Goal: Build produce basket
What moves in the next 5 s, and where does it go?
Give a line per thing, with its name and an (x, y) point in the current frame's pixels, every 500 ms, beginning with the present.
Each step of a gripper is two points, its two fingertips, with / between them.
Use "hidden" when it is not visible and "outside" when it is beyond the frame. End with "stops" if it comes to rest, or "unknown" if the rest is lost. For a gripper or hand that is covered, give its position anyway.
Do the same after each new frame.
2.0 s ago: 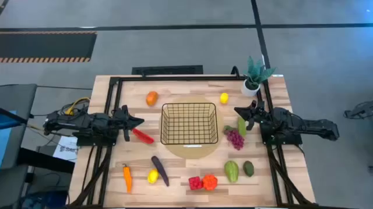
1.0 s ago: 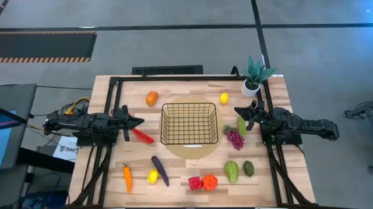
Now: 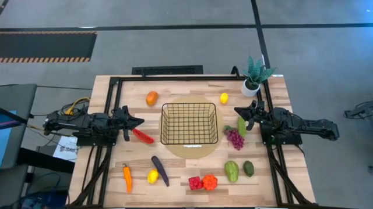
robot's left gripper: (145, 121)/(145, 121) (143, 113)/(143, 113) (142, 110)/(142, 110) (142, 110)/(142, 110) (142, 110)/(142, 110) (142, 111)/(142, 111) (142, 111)/(142, 111) (142, 111)/(142, 111) (143, 113)/(143, 113) (142, 112)/(142, 112) (140, 109)/(140, 109)
robot's right gripper: (234, 108)/(234, 108) (235, 107)/(235, 106) (239, 100)/(239, 100) (249, 93)/(249, 92) (250, 95)/(254, 93) (249, 103)/(254, 100) (245, 112)/(251, 110) (246, 122)/(254, 119) (241, 127)/(249, 125) (240, 128)/(247, 126) (239, 125)/(247, 123)

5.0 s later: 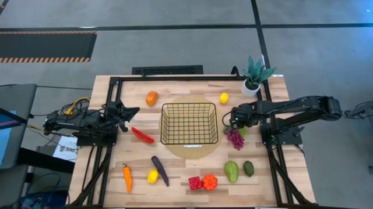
light green cucumber: (242, 128) (241, 128) (238, 121) (235, 113) (223, 113) (195, 122) (196, 126) (196, 130) stops
robot's left gripper: (140, 109)/(140, 109) (140, 109)/(140, 109) (140, 109)/(140, 109) (140, 109)/(140, 109) (140, 109)/(140, 109) (140, 109)/(140, 109) (140, 110)/(140, 110) (141, 110)/(141, 110) (141, 110)/(141, 110) (140, 117)/(140, 118) (142, 127)/(141, 134)
robot's right gripper: (239, 125)/(247, 123) (239, 126)/(247, 124) (240, 127)/(247, 126) (243, 119)/(246, 118) (214, 99)/(218, 97) (191, 120)/(194, 117) (194, 129)/(196, 126) (194, 130)/(196, 127) (193, 131)/(197, 125) (183, 124)/(186, 118) (174, 109)/(177, 101)

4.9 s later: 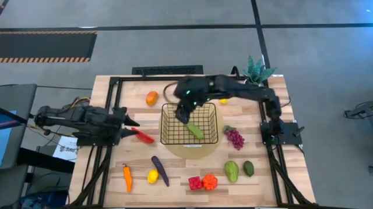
watermelon slice: (142, 136) (142, 136) (143, 136) (134, 141) (132, 142) (133, 143) (134, 143) (134, 143) hidden hidden hidden
robot's left gripper: (140, 126)/(140, 133) (145, 134)/(143, 142) (143, 133)/(141, 141) (143, 134)/(141, 141) (141, 132)/(141, 139) (133, 138)/(136, 146) (129, 142)/(130, 151) (131, 144)/(132, 152) (129, 146)/(129, 154) (132, 148)/(132, 153) (132, 149)/(132, 149)
robot's right gripper: (174, 112)/(178, 105) (185, 98)/(186, 90) (201, 112)/(200, 103) (212, 123)/(208, 113) (212, 124)/(208, 114) (213, 126)/(209, 116) (213, 126)/(209, 116) (213, 126)/(209, 116) (213, 128)/(209, 118) (215, 131)/(210, 121) (215, 130)/(210, 121)

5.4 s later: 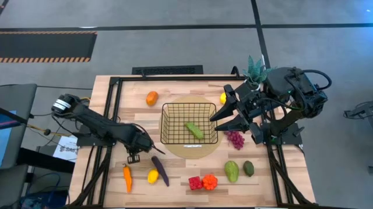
watermelon slice: hidden hidden hidden (133, 139) (133, 139) (133, 138) (136, 132) (140, 122) (145, 113) (161, 105) (185, 122)
robot's left gripper: (134, 149)/(134, 149) (130, 146)/(131, 149) (130, 139)/(129, 146) (129, 139)/(128, 145) (131, 139)/(131, 145) (131, 140)/(132, 146) (134, 142)/(134, 142) (136, 135)/(136, 136) (144, 115)/(145, 116) (163, 109)/(163, 110) (184, 125)/(184, 126)
robot's right gripper: (214, 130)/(210, 121) (214, 130)/(210, 121) (216, 129)/(211, 120) (215, 129)/(211, 120) (214, 130)/(210, 122) (215, 132)/(211, 124) (216, 134)/(212, 126) (216, 134)/(212, 127) (214, 131)/(211, 123) (217, 108)/(217, 108) (235, 87)/(235, 87)

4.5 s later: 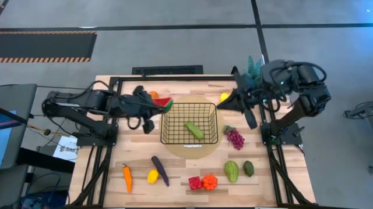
watermelon slice: (161, 105) (185, 122) (187, 126) (189, 129) (191, 133) (191, 134) (192, 133) (191, 132) (189, 132) stops
robot's left gripper: (163, 109)/(163, 110) (184, 125)/(184, 126) (182, 130)/(182, 131) (186, 134)/(185, 135) (185, 135)/(184, 135) (185, 136)/(185, 137) (187, 133)/(185, 137) (187, 132)/(185, 136) (185, 131)/(183, 137) (182, 132)/(179, 139) (182, 129)/(179, 136)
robot's right gripper: (217, 108)/(217, 108) (235, 87)/(235, 87) (240, 86)/(240, 86) (241, 86)/(241, 86) (241, 86)/(241, 86) (238, 88)/(238, 88) (238, 88)/(238, 88) (239, 92)/(239, 92) stops

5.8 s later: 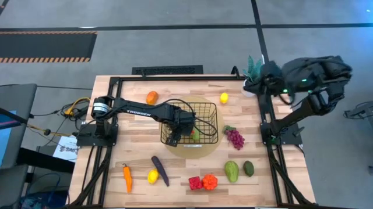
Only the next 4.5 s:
robot's right gripper: (243, 89)/(243, 88) (258, 82)/(258, 82) (257, 83)/(257, 83) (257, 86)/(257, 86) stops

